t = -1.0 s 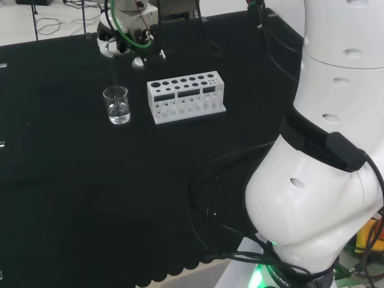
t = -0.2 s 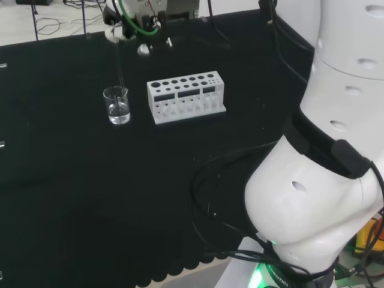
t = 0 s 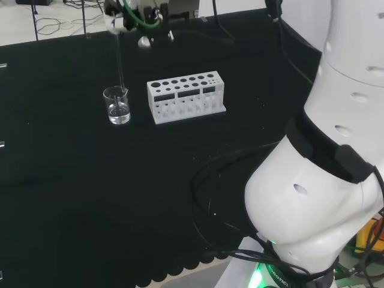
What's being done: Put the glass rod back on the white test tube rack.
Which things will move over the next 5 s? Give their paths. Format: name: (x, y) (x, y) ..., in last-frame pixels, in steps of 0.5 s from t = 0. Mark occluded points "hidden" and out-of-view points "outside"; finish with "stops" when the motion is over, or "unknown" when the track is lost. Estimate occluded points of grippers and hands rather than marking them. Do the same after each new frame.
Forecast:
clear glass rod: (119, 58) (125, 41) (148, 37) (167, 44) (170, 48) (167, 50) (166, 52) (165, 55) (168, 65) (169, 75) (168, 78)
robot's hand: (109, 23) (118, 1) outside (164, 7) (163, 13) (160, 14) (161, 20) (158, 21) (162, 34) (163, 46) (162, 49)

